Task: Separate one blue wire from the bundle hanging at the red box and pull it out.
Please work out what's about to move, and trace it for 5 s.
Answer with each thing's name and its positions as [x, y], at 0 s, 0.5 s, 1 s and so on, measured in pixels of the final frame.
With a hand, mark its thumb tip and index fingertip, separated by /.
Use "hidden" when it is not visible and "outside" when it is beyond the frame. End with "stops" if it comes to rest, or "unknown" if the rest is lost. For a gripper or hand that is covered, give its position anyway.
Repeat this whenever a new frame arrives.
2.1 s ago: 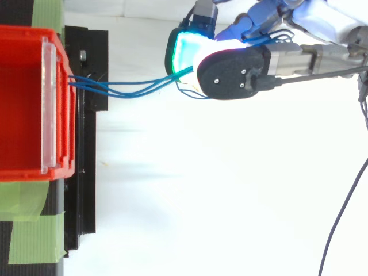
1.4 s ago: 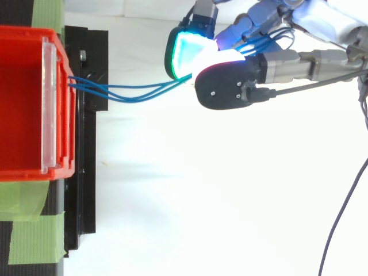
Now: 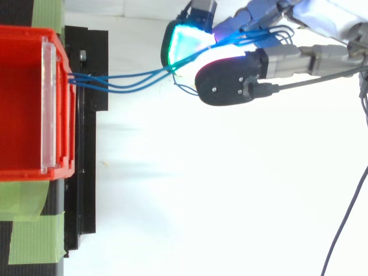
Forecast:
blue wire bundle: [183, 64] [183, 50] [183, 45] [183, 45] [183, 46] [182, 44] [183, 46] [183, 48] [183, 53] [184, 62] [185, 76]
robot hand: [198, 71]/[181, 64] [193, 54]/[176, 51] [192, 49]/[174, 46] [193, 53]/[175, 47] [194, 57]/[175, 48] [197, 72]/[175, 47] [196, 44]/[177, 48] [193, 45]/[179, 48] [191, 51]/[178, 49] [192, 60]/[179, 54] [196, 78]/[180, 63]

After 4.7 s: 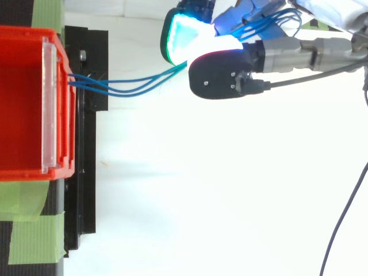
blue wire bundle: [184, 65] [185, 84] [187, 105] [189, 88] [191, 71] [192, 57] [192, 45] [192, 33] [192, 32] [192, 37] [192, 41]
robot hand: [193, 64]/[179, 56] [198, 86]/[181, 68] [206, 98]/[190, 91] [208, 83]/[194, 75] [209, 68]/[198, 59] [208, 56]/[198, 46] [204, 46]/[195, 36] [201, 35]/[193, 25] [200, 37]/[191, 24] [203, 39]/[191, 25] [204, 38]/[191, 26]

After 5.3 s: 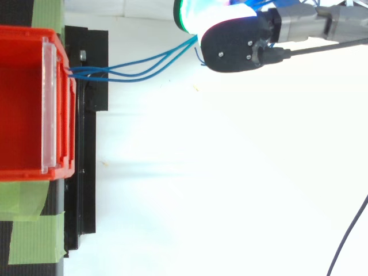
blue wire bundle: [193, 41] [194, 45] [194, 45] [194, 48] [194, 48] [194, 47] [194, 47] [193, 48] [194, 51] [195, 53] [194, 54]
robot hand: [204, 35]/[192, 26] [208, 56]/[194, 30] [208, 47]/[198, 31] [207, 50]/[197, 35] [206, 52]/[197, 36] [206, 52]/[197, 36] [207, 54]/[196, 37] [208, 56]/[195, 39] [209, 56]/[195, 43] stops

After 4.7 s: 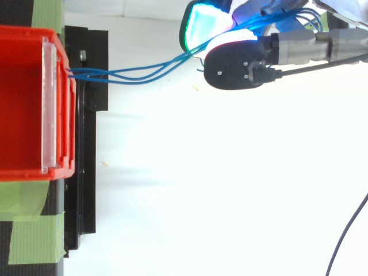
blue wire bundle: [195, 53] [193, 55] [191, 56] [191, 56] [191, 56] [191, 56] [191, 60] [193, 67] [196, 75] stops
robot hand: [208, 55]/[197, 45] [209, 59]/[195, 46] [210, 63]/[194, 46] [210, 62]/[194, 47] [210, 57]/[194, 48] [209, 55]/[194, 48] [208, 61]/[193, 50] [210, 74]/[194, 56] [219, 94]/[204, 61] [215, 79]/[207, 63] [213, 79]/[206, 65]

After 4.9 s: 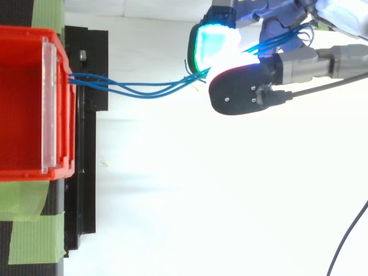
robot hand: [213, 79]/[206, 65] [213, 81]/[206, 65] [213, 84]/[205, 66] [215, 92]/[204, 68] [216, 88]/[203, 70] [214, 76]/[202, 71] [216, 72]/[200, 71] [217, 86]/[199, 71] [216, 95]/[198, 71] stops

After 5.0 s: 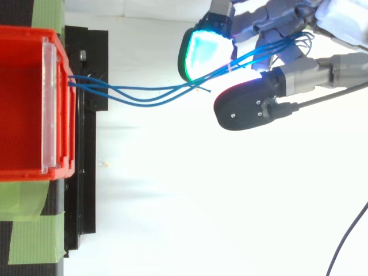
blue wire bundle: [195, 82] [195, 82] [195, 83] [195, 83] [195, 84] [194, 85] [194, 86] [195, 86] [195, 87] [195, 91] [197, 98]
robot hand: [216, 94]/[198, 71] [215, 89]/[198, 72] [213, 84]/[198, 72] [213, 85]/[197, 73] [213, 88]/[197, 73] [214, 95]/[198, 75] [218, 104]/[199, 76] [218, 93]/[200, 76] [218, 84]/[201, 78] [219, 83]/[202, 83] [221, 87]/[204, 90]

